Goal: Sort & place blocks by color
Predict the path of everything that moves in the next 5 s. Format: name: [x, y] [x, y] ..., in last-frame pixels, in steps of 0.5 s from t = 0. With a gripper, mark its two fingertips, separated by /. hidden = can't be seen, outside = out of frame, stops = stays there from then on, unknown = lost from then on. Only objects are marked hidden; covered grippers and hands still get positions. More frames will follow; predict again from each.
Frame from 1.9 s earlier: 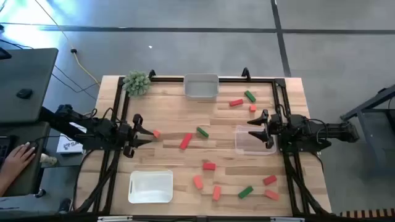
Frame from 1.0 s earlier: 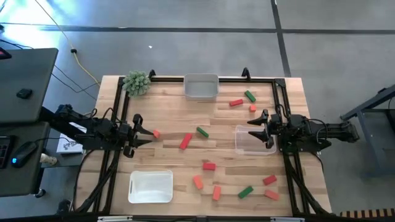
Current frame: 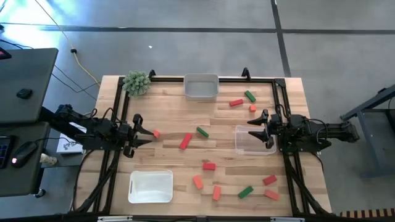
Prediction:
robot's right gripper: [248, 132]/[247, 123] [248, 132]/[247, 123] [248, 132]/[247, 123] [248, 132]/[247, 123] [248, 130]/[247, 121] [254, 115]/[253, 109] [269, 102]/[267, 96] [253, 115]/[251, 107] [245, 141]/[241, 133] [248, 166]/[243, 157] [247, 181]/[243, 172]

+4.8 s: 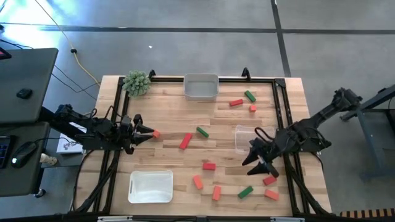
green block: [246, 192] [246, 192] [246, 192] [246, 192] [246, 192] hidden hidden [223, 173] hidden hidden hidden
robot's right gripper: [247, 175]/[243, 167] [246, 188]/[242, 179] [249, 187]/[246, 176] [251, 194]/[247, 183] [249, 196]/[245, 186] [249, 194]/[246, 187] [247, 192]/[246, 189] [231, 187]/[232, 183] [219, 164]/[220, 161] [225, 143]/[228, 140] [236, 131]/[239, 128]

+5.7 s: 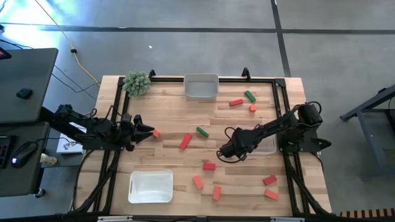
robot's left gripper: [155, 130]/[153, 134] [155, 129]/[153, 133] [155, 128]/[154, 132] [154, 124]/[154, 128] [154, 123]/[154, 127] [153, 120]/[153, 124] [153, 119]/[153, 124] [147, 111]/[147, 117] [154, 109]/[156, 116] [169, 112]/[173, 118] [180, 121]/[184, 125]
robot's right gripper: [253, 143]/[255, 140] [252, 136]/[254, 134] [255, 136]/[257, 134] [255, 144]/[258, 142] [256, 143]/[259, 141] [257, 144]/[259, 142] [256, 146]/[260, 142] [252, 143]/[257, 141] [242, 136]/[246, 135] [235, 131]/[238, 129] [235, 132]/[238, 129]

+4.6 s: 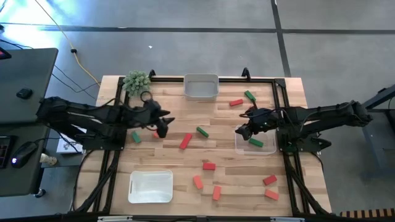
long red block: [186, 141] [186, 141] [186, 141] [186, 141] [186, 141] [187, 141] [187, 141] [186, 142] [180, 145] [166, 158] [154, 176]
robot's left gripper: [171, 114]/[175, 119] [181, 122]/[186, 127] [184, 129]/[190, 133] [183, 135]/[189, 139] [182, 139]/[187, 143] [183, 141]/[188, 145] [184, 143]/[186, 145] [183, 145]/[185, 148] [176, 142]/[178, 145] [160, 159]/[161, 163] [151, 175]/[151, 180]
robot's right gripper: [235, 131]/[238, 129] [235, 132]/[238, 129] [236, 132]/[239, 129] [236, 132]/[239, 129] [236, 132]/[239, 129] [236, 132]/[239, 129] [236, 132]/[239, 129] [231, 129]/[233, 127] [226, 122]/[227, 119] [224, 119]/[225, 116] [224, 119]/[226, 116]

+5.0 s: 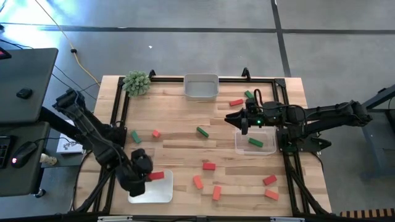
long red block: [154, 176] [154, 186] stops
robot's left gripper: [151, 175]/[151, 180] [151, 183]/[151, 188] [151, 183]/[151, 189] [150, 183]/[150, 191] [155, 181]/[155, 189] [163, 162]/[162, 169] [166, 123]/[168, 131] [164, 102]/[168, 108] [161, 93]/[165, 98] stops
robot's right gripper: [224, 119]/[226, 116] [224, 119]/[226, 116] [224, 119]/[226, 117] [224, 120]/[226, 117] [226, 117]/[228, 115] [231, 102]/[236, 99] [239, 88]/[245, 85] [248, 84]/[256, 82] [248, 100]/[256, 99] [250, 107]/[258, 106] [249, 110]/[256, 108]

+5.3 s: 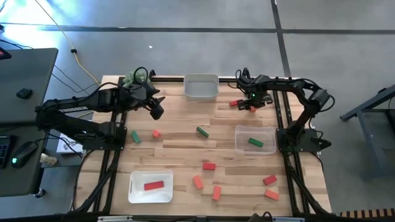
small orange cube: [252, 109] hidden hidden hidden [212, 54] [209, 54] hidden hidden hidden hidden hidden
robot's left gripper: [160, 91]/[165, 97] [160, 88]/[164, 94] [158, 86]/[162, 92] [157, 84]/[161, 90] stops
robot's right gripper: [249, 110]/[256, 109] [249, 111]/[253, 110] [235, 97]/[239, 97] [215, 71]/[218, 70] [209, 52]/[212, 51] [204, 66]/[207, 65] [204, 86]/[207, 85] [201, 83]/[204, 81] [201, 86]/[203, 83] [203, 93]/[205, 90] [203, 95]/[205, 92]

